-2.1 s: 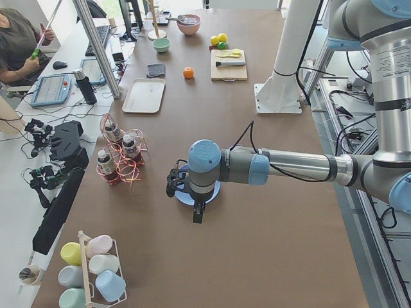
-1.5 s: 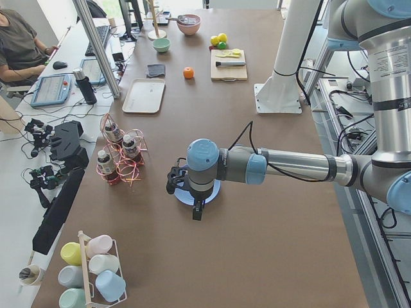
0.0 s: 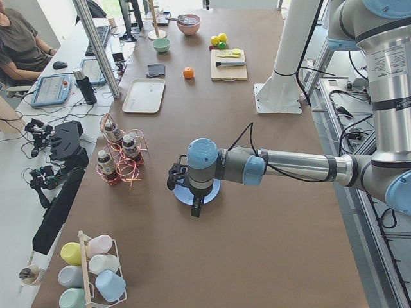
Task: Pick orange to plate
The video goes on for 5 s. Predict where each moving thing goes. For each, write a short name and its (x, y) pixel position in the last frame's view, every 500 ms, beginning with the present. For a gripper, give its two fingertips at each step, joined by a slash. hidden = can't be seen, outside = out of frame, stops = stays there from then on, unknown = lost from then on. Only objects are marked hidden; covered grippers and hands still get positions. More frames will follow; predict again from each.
blue plate: (197, 184) (197, 184) (197, 184) (197, 184) (197, 184) (197, 184) (197, 184) (196, 182) (195, 180) (193, 166) (193, 138)
robot's left gripper: (197, 213)/(203, 191) (199, 214)/(204, 192) (199, 214)/(204, 192) (199, 214)/(204, 192) (197, 217)/(202, 196) (188, 217)/(192, 198) (186, 214)/(190, 196) (188, 210)/(191, 199) (190, 205)/(190, 204) (188, 189)/(188, 188) (192, 152)/(192, 152)
robot's right gripper: (208, 10)/(206, 5) (209, 11)/(207, 6) (210, 12)/(208, 7) (209, 11)/(207, 7) (209, 12)/(207, 8) (210, 13)/(207, 10) (212, 16)/(208, 12) (212, 16)/(208, 13) (212, 16)/(208, 13) (210, 16)/(206, 13) (201, 23)/(199, 19)

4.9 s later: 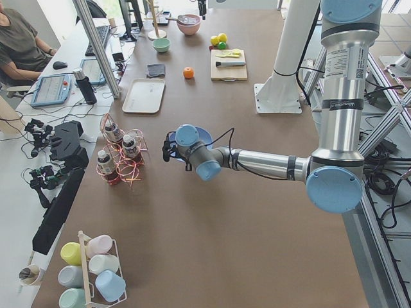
blue plate: (191, 144) (200, 122) (210, 101) (215, 93) (218, 91) stops
orange: (188, 73) (188, 73) (188, 73) (188, 73) (188, 73) (188, 73) (188, 73) (188, 73) hidden hidden (222, 92)
robot's left gripper: (189, 164)/(189, 163) (201, 131)/(201, 130) (214, 113)/(213, 113) (222, 105)/(222, 105) (223, 106)/(221, 100) (223, 109)/(220, 96) (223, 108)/(220, 95) (215, 107)/(212, 94) (198, 123)/(197, 109) (196, 126)/(196, 112) (195, 126)/(195, 112)
robot's right gripper: (204, 20)/(201, 16) (196, 33)/(194, 28) (194, 49)/(193, 44) (194, 61)/(193, 55) (191, 69)/(190, 62) (189, 74)/(188, 67) (188, 75)/(188, 69) (193, 76)/(193, 71) (215, 91)/(216, 85) (223, 95)/(222, 89) (220, 92)/(220, 85)

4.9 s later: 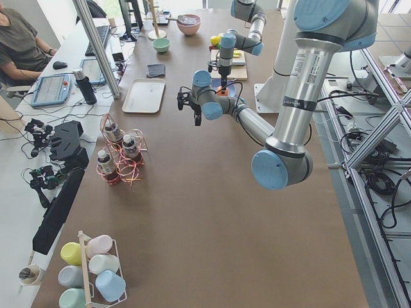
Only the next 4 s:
robot's left gripper: (196, 126)/(196, 112) (186, 137)/(188, 122) (172, 175)/(178, 157) (178, 216)/(185, 193) (186, 230)/(192, 206) (184, 230)/(191, 206) stops
robot's right gripper: (222, 94)/(222, 88) (209, 76)/(209, 69) (200, 48)/(198, 41) (203, 24)/(200, 18) (206, 13)/(202, 7) (205, 10)/(202, 5) stops

